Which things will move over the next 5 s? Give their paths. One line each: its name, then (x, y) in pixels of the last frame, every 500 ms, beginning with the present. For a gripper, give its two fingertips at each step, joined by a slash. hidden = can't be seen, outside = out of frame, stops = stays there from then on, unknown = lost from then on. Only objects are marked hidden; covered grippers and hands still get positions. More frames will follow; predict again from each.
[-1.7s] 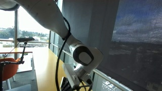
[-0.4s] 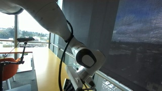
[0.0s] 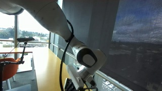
gripper: outside outside outside outside outside outside outside (66, 90)/(66, 90) outside outside (67, 90)/(67, 90)

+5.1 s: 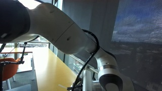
white plastic utensil: (66, 88) (66, 88) (66, 88) (66, 89) (66, 89) (68, 90) stops
white cup: hidden hidden (71, 90) hidden hidden (75, 90) stops
gripper: (68, 90)/(68, 90) (67, 90)/(67, 90) (67, 90)/(67, 90) (67, 90)/(67, 90) outside outside/(70, 88) outside/(74, 83) outside/(73, 82) outside/(71, 81) outside/(68, 81) outside/(64, 78)

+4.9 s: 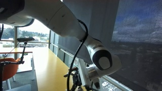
gripper: outside/(64, 78) (71, 88)/(64, 74) (77, 82)/(66, 71) (74, 85)/(61, 78) (73, 88)/(60, 85) (76, 86)/(65, 90) (77, 84)/outside (78, 81)/(66, 90) (76, 82)/outside (76, 85)/outside (79, 84)/outside

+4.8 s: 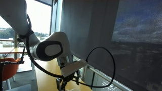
gripper: (77, 85)/outside (82, 81)/(72, 89) (84, 77)/(75, 85) (82, 81)/(71, 90) (79, 84)/outside (78, 84)/outside (79, 82)/(68, 90) (81, 79)/(71, 87) (78, 79)/(67, 87) (75, 77)/(64, 85) (71, 79)/(60, 86)

